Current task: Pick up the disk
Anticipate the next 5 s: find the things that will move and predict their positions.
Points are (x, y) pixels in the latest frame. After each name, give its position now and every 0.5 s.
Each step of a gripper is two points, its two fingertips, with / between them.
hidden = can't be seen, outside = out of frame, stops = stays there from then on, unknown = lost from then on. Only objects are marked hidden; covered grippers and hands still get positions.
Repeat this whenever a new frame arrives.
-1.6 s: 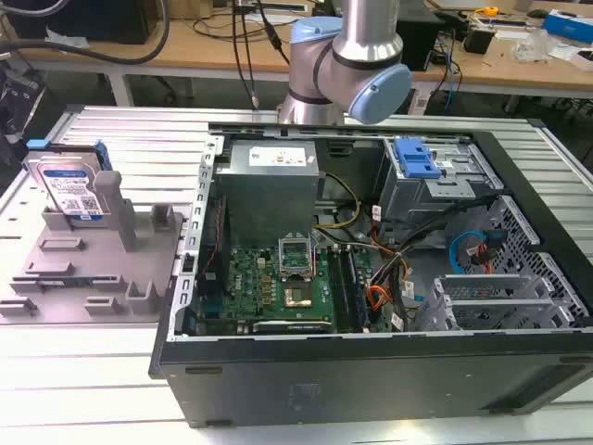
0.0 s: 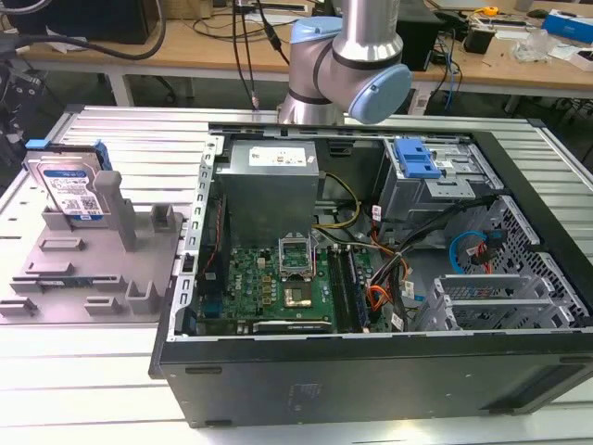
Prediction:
black robot gripper: (19, 163)/(33, 148) (24, 161)/(36, 147) (29, 158)/(39, 146) (35, 155)/(41, 145) (38, 154)/(41, 145) (35, 154)/(37, 146) (33, 154)/(34, 148) stops

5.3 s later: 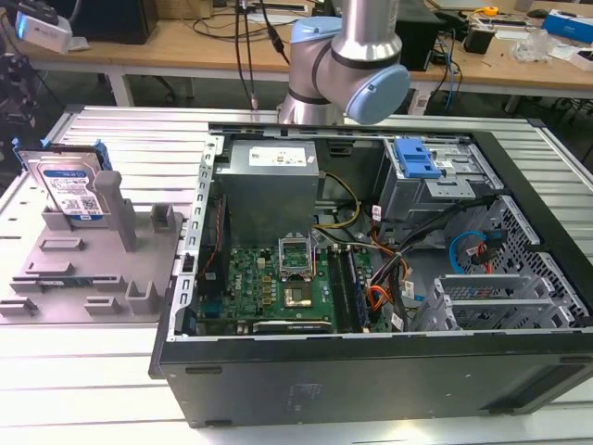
black robot gripper: (31, 149)/(20, 156) (38, 142)/(20, 160) (40, 136)/(20, 154) (40, 132)/(20, 148) (41, 132)/(22, 150) (43, 134)/(24, 153) (45, 138)/(26, 158) (47, 142)/(28, 161) (49, 144)/(30, 164) (51, 147)/(32, 166) (52, 149)/(34, 169)

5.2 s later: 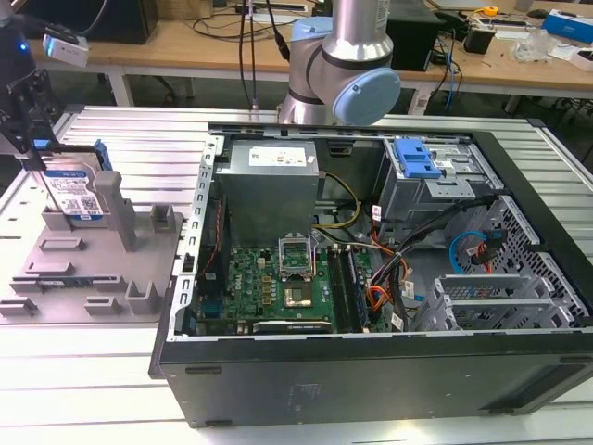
black robot gripper: (53, 150)/(34, 170) (54, 152)/(36, 172) (55, 154)/(38, 174) (54, 157)/(39, 175) (51, 162)/(42, 174) (51, 163)/(43, 174) (51, 163)/(43, 174) (51, 163)/(43, 174) (51, 163)/(43, 174) (51, 162)/(43, 173) (46, 153)/(38, 164)

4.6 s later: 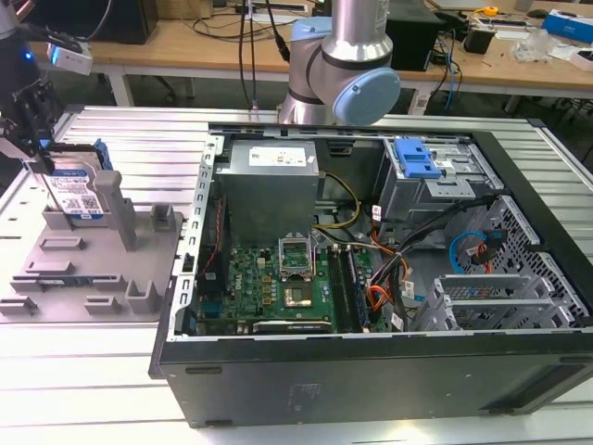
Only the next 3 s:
hard disk in blue caddy: (71, 183) (67, 172) (62, 162) (57, 151) (49, 132) (41, 112) (34, 93)
black robot gripper: (51, 162)/(44, 173) (45, 150)/(37, 162) (39, 139)/(31, 150) (32, 125)/(23, 136) (20, 102)/(11, 113) (12, 87)/(3, 98) outside

